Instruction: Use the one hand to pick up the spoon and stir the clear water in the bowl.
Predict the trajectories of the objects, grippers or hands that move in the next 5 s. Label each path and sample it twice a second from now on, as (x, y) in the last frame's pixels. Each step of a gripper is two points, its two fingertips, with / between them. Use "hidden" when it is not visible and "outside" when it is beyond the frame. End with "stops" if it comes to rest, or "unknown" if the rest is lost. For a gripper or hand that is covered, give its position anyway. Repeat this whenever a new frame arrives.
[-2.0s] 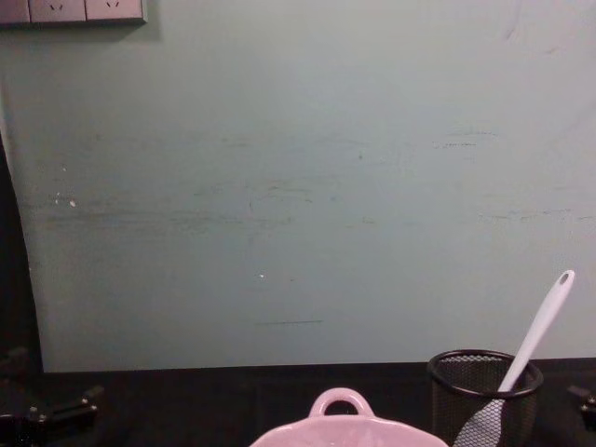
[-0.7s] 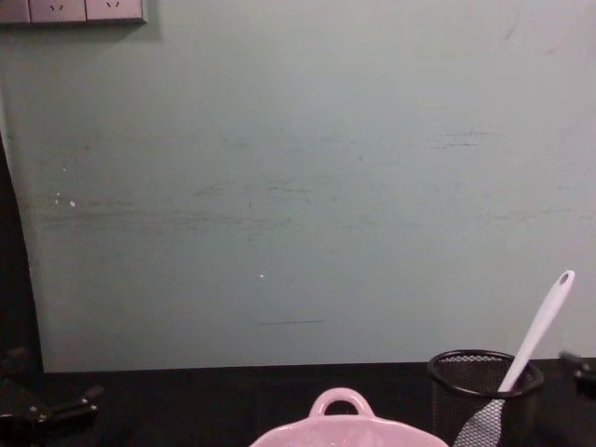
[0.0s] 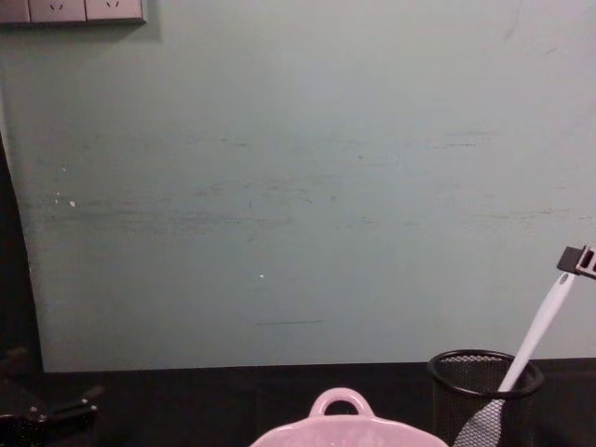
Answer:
white silicone spatula: (515, 372) (515, 372) (515, 372) (515, 372) (514, 371) (512, 366) (511, 330) (501, 234) (437, 266) (412, 385) (381, 428)
robot's right gripper: (567, 259)/outside (529, 270)/(582, 310) (516, 270)/(569, 308) (511, 273)/(563, 310) (521, 279)/(552, 301) (537, 288)/(545, 294) (538, 246)/(546, 250) (528, 91)/(536, 93) (438, 162)/(445, 162) (409, 277)/(416, 273) (372, 322)/(379, 317)

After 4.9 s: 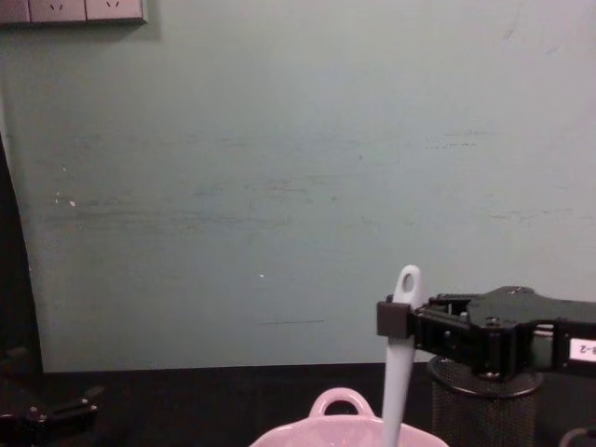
white silicone spatula: (391, 427) (339, 432) (319, 384) (360, 374) (359, 407) (307, 396) (298, 379) (325, 369) (309, 385) (294, 401) (321, 393)
robot's right gripper: (384, 316)/(390, 311) (319, 323)/(326, 319) (310, 279)/(317, 277) (354, 270)/(361, 266) (341, 309)/(348, 305) (266, 300)/(275, 296) (280, 276)/(289, 273) (334, 271)/(342, 267) (335, 293)/(343, 288) (278, 301)/(287, 297) (293, 284)/(301, 280)

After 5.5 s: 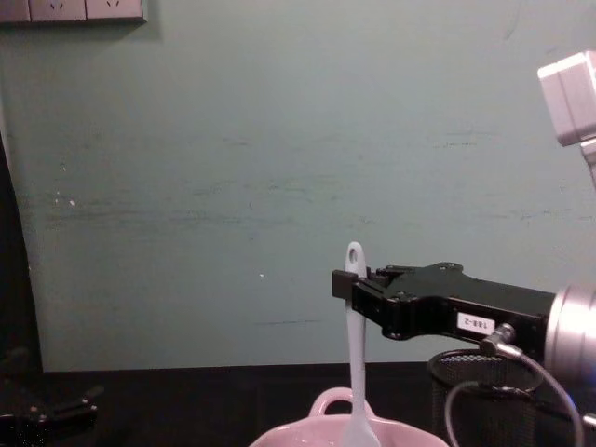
white silicone spatula: (359, 380) (338, 413) (290, 412) (333, 396) (343, 401) (335, 416) (307, 412) (326, 384) (375, 380) (400, 392) (394, 414)
robot's right gripper: (339, 280)/(348, 276) (317, 307)/(326, 302) (267, 307)/(277, 302) (299, 293)/(307, 289) (338, 297)/(346, 293) (295, 308)/(305, 304) (259, 311)/(268, 307) (294, 283)/(303, 280) (342, 279)/(351, 276) (375, 288)/(384, 284) (388, 306)/(397, 302)

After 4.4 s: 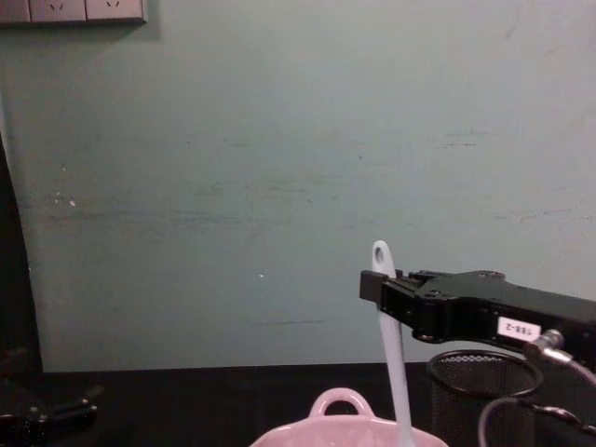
white silicone spatula: (399, 386) (405, 413) (352, 421) (347, 401) (350, 387) (369, 402) (329, 432) (303, 415) (335, 396) (349, 407) (319, 396)
robot's right gripper: (369, 283)/(378, 280) (393, 306)/(402, 302) (342, 313)/(351, 310) (304, 304)/(313, 301) (344, 282)/(353, 279) (364, 303)/(373, 299) (310, 331)/(319, 326) (271, 308)/(281, 304) (308, 290)/(317, 287) (339, 307)/(349, 303) (278, 300)/(288, 296)

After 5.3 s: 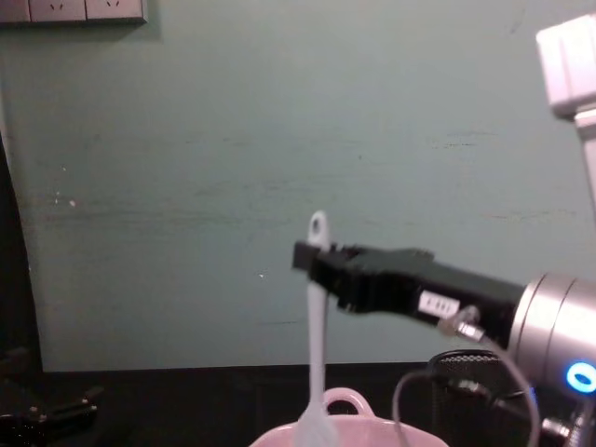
white silicone spatula: (318, 362) (388, 276) (477, 219) (516, 226) (518, 270) (514, 309) (508, 346) (507, 364) (511, 370) stops
robot's right gripper: (303, 250)/(313, 248) (385, 151)/(394, 152) (511, 103)/(521, 108) (575, 130)/(585, 136) (562, 182)/(570, 188) (546, 221)/(555, 226) (544, 255)/(553, 261) (542, 274)/(551, 280) (543, 284)/(552, 290) (541, 288)/(550, 294) (531, 282)/(556, 297)

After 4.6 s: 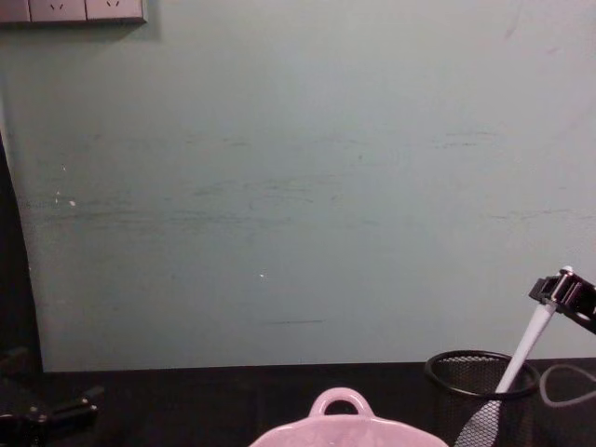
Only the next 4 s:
robot's right gripper: (541, 288)/(550, 294) (528, 280)/(558, 298) (526, 269)/(587, 305) (566, 259)/outside outside outside outside stops

